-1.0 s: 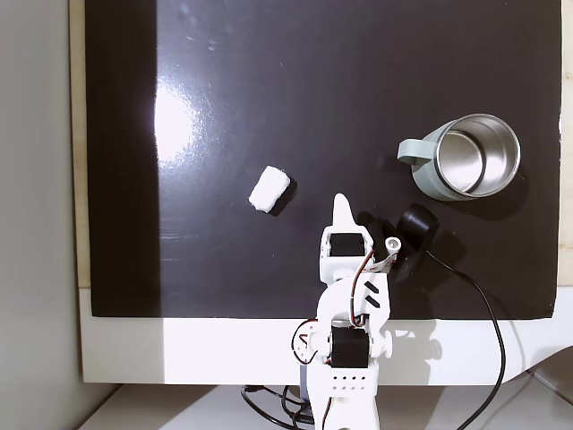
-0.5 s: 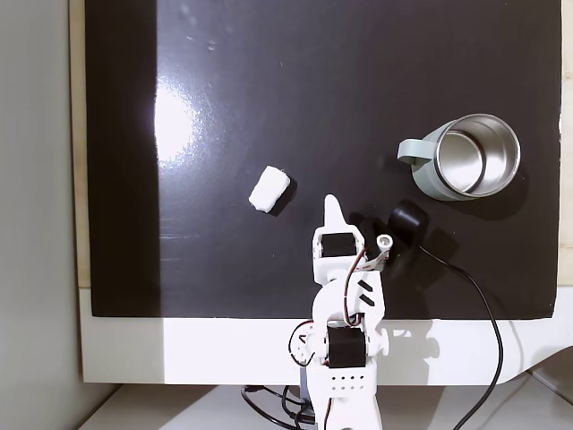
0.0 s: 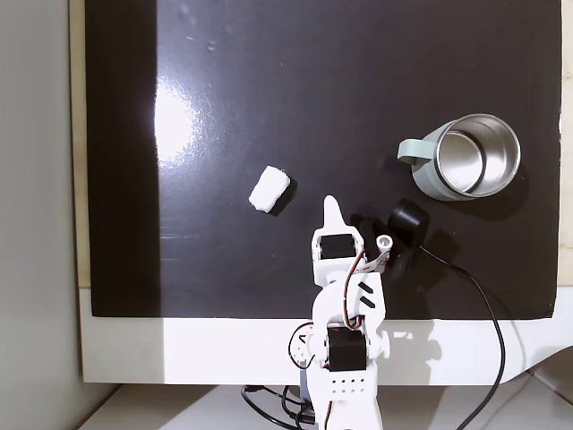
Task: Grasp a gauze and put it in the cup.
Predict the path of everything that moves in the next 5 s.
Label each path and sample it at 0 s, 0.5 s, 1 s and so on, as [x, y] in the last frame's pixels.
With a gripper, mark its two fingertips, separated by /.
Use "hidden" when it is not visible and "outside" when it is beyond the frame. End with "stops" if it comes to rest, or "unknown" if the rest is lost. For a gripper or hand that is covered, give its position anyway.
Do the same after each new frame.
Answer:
white gauze roll: [269, 189] [269, 189] [269, 189] [269, 189] hidden hidden hidden hidden hidden [447, 176] [475, 178]
gripper: [334, 197]/[334, 197] [317, 196]/[317, 196] [313, 193]/[303, 177] [304, 203]/[273, 174] [294, 198]/[265, 173] [288, 204]/[262, 181] [286, 201]/[281, 197] [284, 204]/[279, 199] [315, 192]/[310, 185] [444, 168]/[445, 159] [498, 180]/[502, 172]

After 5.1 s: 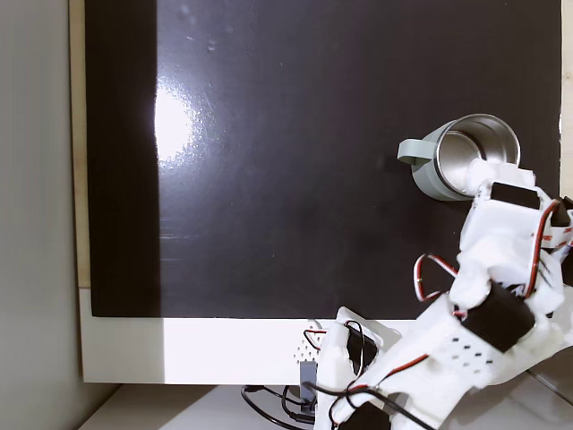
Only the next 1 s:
white gauze roll: [483, 178] [471, 168] [459, 159]
gripper: [499, 178]/[503, 170] [483, 157]/[487, 149] [473, 163]/[480, 142]

